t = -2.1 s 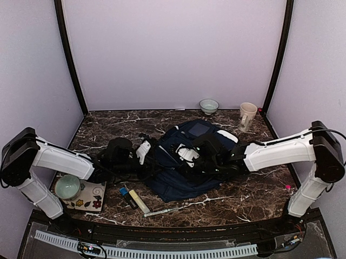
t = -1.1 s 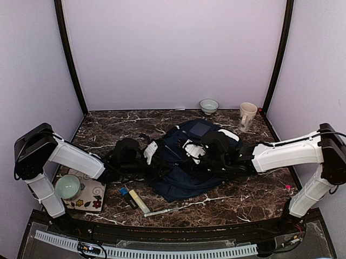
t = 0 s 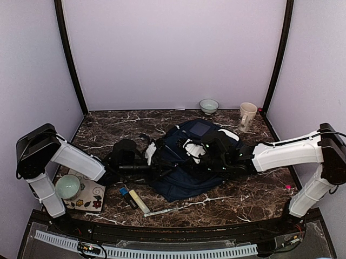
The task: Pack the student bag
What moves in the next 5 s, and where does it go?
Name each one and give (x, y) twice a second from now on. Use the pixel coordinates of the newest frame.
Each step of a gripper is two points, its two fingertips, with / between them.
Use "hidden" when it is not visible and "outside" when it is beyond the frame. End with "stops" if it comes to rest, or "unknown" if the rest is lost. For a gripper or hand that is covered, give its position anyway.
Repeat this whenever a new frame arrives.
left gripper: (176, 166)/(174, 170) (175, 167)/(174, 170) (174, 168)/(171, 172) (167, 168)/(165, 172) (158, 162)/(156, 166) (154, 156)/(152, 161) (152, 153)/(150, 159) (141, 158)/(132, 163) (130, 164)/(113, 167) (126, 176)/(109, 180) (125, 188)/(107, 192)

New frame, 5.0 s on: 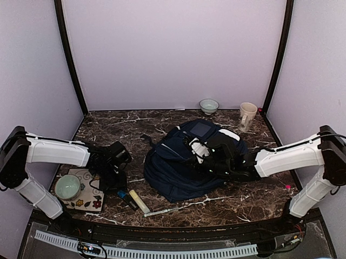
black marker with blue cap: (128, 200) (129, 201) (135, 201) (128, 210) (122, 216) (118, 220) (118, 220) (118, 220) (119, 220) (123, 214) (127, 194)
left gripper: (124, 188)/(107, 192) (129, 190)/(110, 193) (134, 187)/(119, 190) (130, 176)/(112, 181) (129, 173)/(110, 179) (126, 185)/(104, 188) (122, 202)/(98, 206) (124, 215)/(103, 216) (125, 217)/(111, 218) (127, 211)/(119, 212) (132, 194)/(123, 195)

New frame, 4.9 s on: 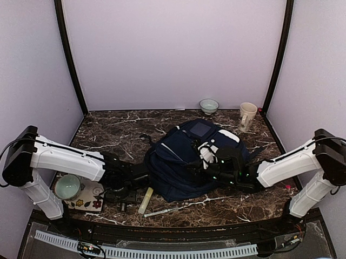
navy blue backpack: (194, 160) (194, 160) (193, 159) (183, 155) (184, 155) (183, 157) stops
black marker with blue cap: (124, 200) (136, 179) (142, 167) (140, 161) (152, 171) (158, 168) (162, 164) hidden hidden hidden (165, 161)
left gripper: (129, 199)/(120, 200) (140, 179)/(133, 181) (145, 165)/(140, 170) (141, 158)/(138, 164) (153, 165)/(149, 171) (159, 163)/(156, 168) (164, 160)/(161, 165) (167, 157)/(164, 163) (169, 153)/(165, 162) (158, 160)/(153, 170) (146, 168)/(139, 179)
right gripper: (188, 164)/(190, 168) (185, 160)/(187, 164) (181, 154)/(182, 158) (164, 148)/(166, 152) (167, 154)/(169, 158) (167, 158)/(168, 161) (168, 159)/(169, 162) (170, 157)/(171, 161) stops

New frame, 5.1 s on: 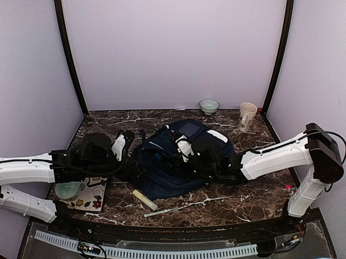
thin white pen: (161, 212) (161, 212) (161, 212) (161, 212) (161, 211) (161, 209) (160, 206) (157, 194) (154, 184) (155, 178) (158, 172)
left gripper: (144, 169)/(136, 180) (152, 188)/(143, 198) (158, 206)/(147, 214) (164, 218)/(151, 225) (165, 213)/(156, 221) (161, 208)/(155, 214) (159, 204)/(154, 211) (158, 192)/(152, 198) (155, 181)/(151, 187) (157, 174)/(154, 179) (161, 167)/(158, 172)

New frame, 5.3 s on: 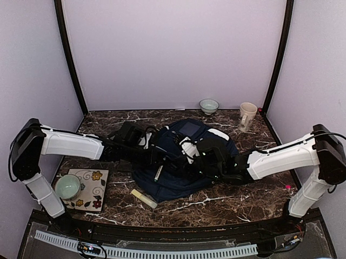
navy blue backpack: (185, 159) (189, 159) (192, 159) stops
thin white pen: (160, 169) (170, 164) (179, 159) (179, 158) (177, 158) (175, 158) stops
left gripper: (163, 163)/(160, 168) (173, 157)/(170, 162) (181, 152)/(179, 158) (179, 150)/(177, 158) (171, 145)/(170, 155) (157, 146)/(155, 159) (152, 165)/(144, 176) (148, 193)/(136, 201) (145, 197)/(133, 205) (145, 197)/(134, 203) (147, 195)/(136, 200)
right gripper: (176, 159)/(178, 162) (180, 157)/(181, 161) (183, 156)/(184, 160) (183, 155)/(185, 159) (181, 155)/(182, 159) (178, 156)/(180, 160) (179, 156)/(181, 160) (180, 157)/(182, 161) (183, 160)/(184, 164) stops

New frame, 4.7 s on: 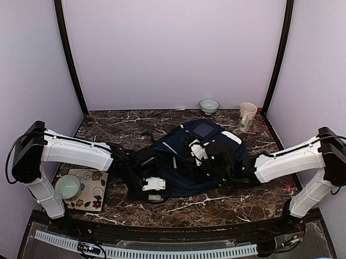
left gripper: (146, 195)/(136, 200) (147, 194)/(136, 199) (151, 192)/(139, 197) (160, 184)/(146, 191) (164, 176)/(154, 185) (166, 170)/(158, 179) (163, 164)/(157, 174) (160, 182)/(148, 191) (155, 192)/(145, 200) (151, 199)/(143, 205) (148, 199)/(143, 205)
right gripper: (185, 161)/(187, 165) (185, 161)/(187, 165) (184, 161)/(186, 165) (183, 160)/(184, 163) (182, 158)/(183, 162) (181, 157)/(182, 161) (180, 155)/(182, 159) (181, 156)/(182, 160) (182, 157)/(184, 161) (184, 158)/(185, 161) (185, 158)/(187, 161)

